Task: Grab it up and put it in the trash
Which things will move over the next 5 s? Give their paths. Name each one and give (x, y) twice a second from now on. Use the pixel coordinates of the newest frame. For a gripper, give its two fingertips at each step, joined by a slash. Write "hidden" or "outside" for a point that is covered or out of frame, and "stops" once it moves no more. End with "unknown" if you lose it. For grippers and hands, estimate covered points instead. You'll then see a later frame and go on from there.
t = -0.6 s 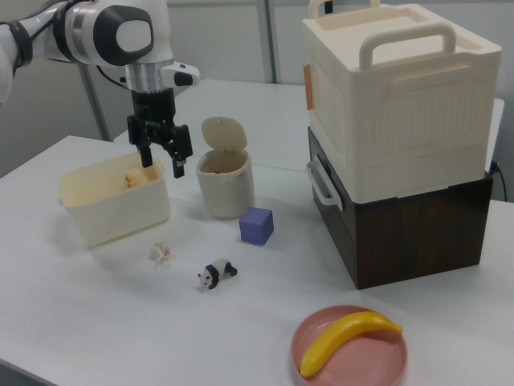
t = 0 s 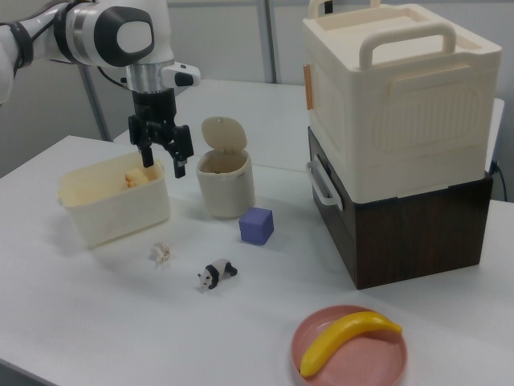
crumpled white paper ball: (161, 253) (161, 253) (161, 253) (161, 253) (162, 253) (169, 229) (183, 181) hidden hidden hidden hidden
gripper: (180, 177)/(151, 168) (184, 185)/(153, 176) (184, 200)/(152, 193) (188, 233)/(156, 227) (181, 257)/(151, 254) (174, 258)/(164, 258) (184, 207)/(182, 207) (224, 165)/(218, 161) (232, 173)/(218, 157) (222, 168)/(204, 157) (207, 176)/(177, 169)

